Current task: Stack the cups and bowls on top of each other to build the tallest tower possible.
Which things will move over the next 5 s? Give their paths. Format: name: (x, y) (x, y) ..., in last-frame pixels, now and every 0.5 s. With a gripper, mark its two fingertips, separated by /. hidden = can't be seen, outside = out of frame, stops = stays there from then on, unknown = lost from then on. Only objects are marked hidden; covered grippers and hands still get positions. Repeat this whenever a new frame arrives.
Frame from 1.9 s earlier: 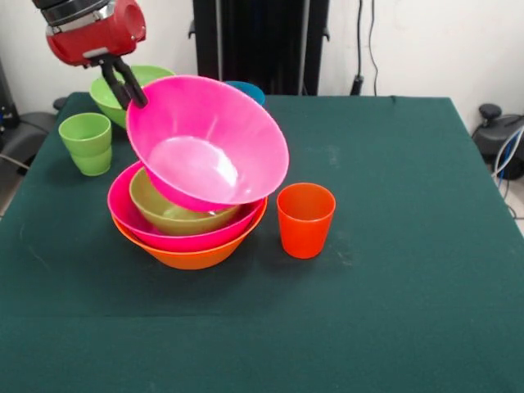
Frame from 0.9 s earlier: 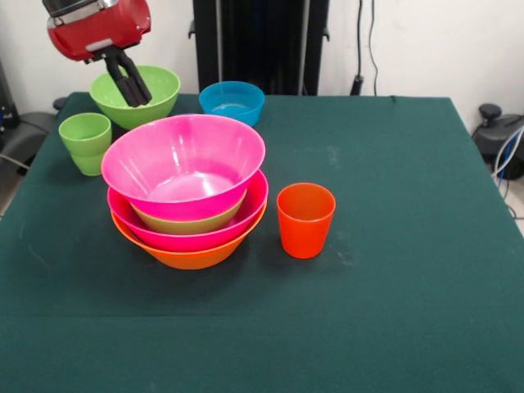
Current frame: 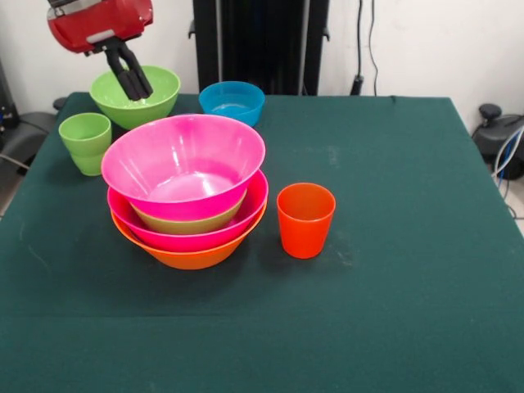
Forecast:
gripper: (144, 94)/(144, 94) (161, 78)/(161, 78) (210, 70)/(210, 70) (245, 63)/(245, 63) (277, 48)/(254, 50) (275, 44)/(245, 46) (263, 46)/(234, 47) (248, 57)/(221, 58) (236, 72)/(210, 73) (234, 89)/(208, 91) (218, 109)/(194, 110)

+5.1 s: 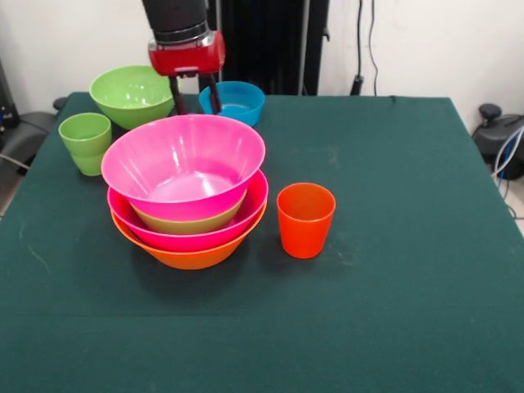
gripper: (215, 111)/(190, 113) (205, 121)/(181, 123) (211, 133)/(186, 135) (226, 145)/(202, 149) (235, 161)/(211, 165) (228, 168)/(228, 168) (233, 167)/(233, 167) (254, 169)/(254, 169) (300, 178)/(300, 178) (316, 178)/(316, 178) (316, 179)/(316, 179)

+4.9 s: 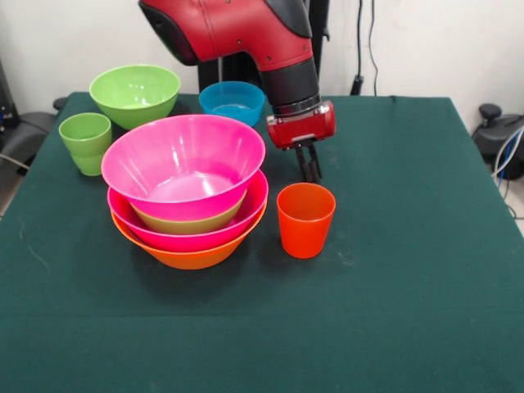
pink bowl: (183, 167) (183, 167) (183, 167) (183, 167) (183, 167) (183, 167) (183, 167) (183, 167) (183, 167) (184, 176) (173, 166)
pink bowl: (187, 202) (187, 202) (187, 202) (187, 202) (187, 202) (187, 202) (187, 202) (187, 202) (187, 202) (188, 205) (175, 196)
orange bowl: (188, 220) (188, 220) (188, 220) (188, 220) (188, 220) (188, 220) (188, 220) (188, 220) (188, 220) (189, 223) (175, 215)
gripper: (318, 178)/(316, 178) (338, 167)/(314, 173) (290, 146)/(266, 149) (241, 127)/(218, 127) (234, 120)/(211, 120) (234, 121)/(211, 123) (220, 128)/(196, 130) (195, 130)/(171, 131) (177, 134)/(152, 136) (182, 153)/(157, 156) (205, 159)/(181, 163)

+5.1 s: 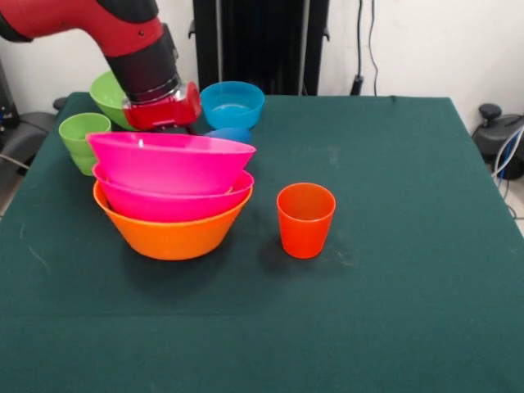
pink bowl: (170, 165) (161, 180) stops
pink bowl: (173, 194) (162, 210) stops
orange bowl: (173, 214) (163, 227) stops
dark blue cup: (224, 150) (245, 144) (265, 145) (269, 146) (263, 145) (250, 144) stops
gripper: (199, 157)/(175, 161) (215, 169)/(192, 173) (208, 172)/(192, 176) (190, 172)/(190, 172) (193, 161)/(193, 161) (174, 122)/(172, 122) (166, 107)/(139, 108) (160, 95)/(132, 96) (160, 77)/(132, 78) (171, 66)/(144, 67) (191, 75)/(166, 77)

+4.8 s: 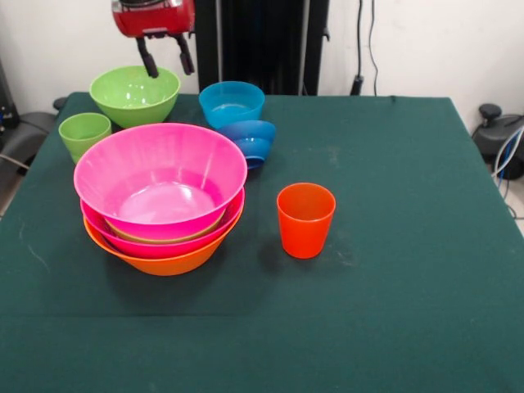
gripper: (189, 73)/(163, 76) (202, 90)/(177, 93) (205, 99)/(180, 103) (182, 92)/(156, 95) (149, 74)/(122, 74) (160, 79)/(134, 78) (198, 104)/(172, 104) (219, 115)/(195, 117) (205, 109)/(182, 109) (169, 82)/(144, 78) (149, 62)/(125, 57)

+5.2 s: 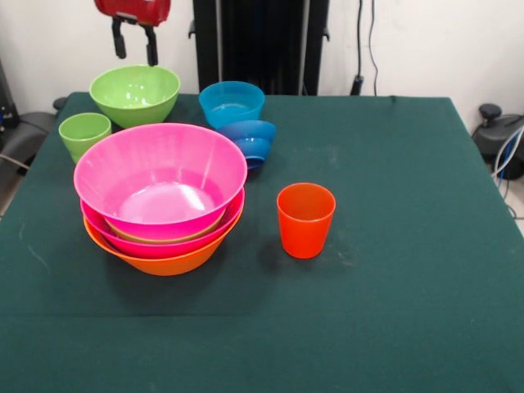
light green bowl: (135, 97) (135, 97) (135, 97) (135, 97) (135, 97) (135, 97) (134, 97) (131, 97) (129, 97) (114, 99) (104, 93)
gripper: (150, 63)/(127, 57) (160, 75)/(139, 69) (177, 87)/(157, 82) (192, 91)/(174, 87) (193, 95)/(175, 91) (188, 105)/(170, 101) (179, 110)/(161, 106) (171, 112)/(166, 111) (170, 112)/(165, 111) (152, 101)/(152, 101) (141, 89)/(141, 89)

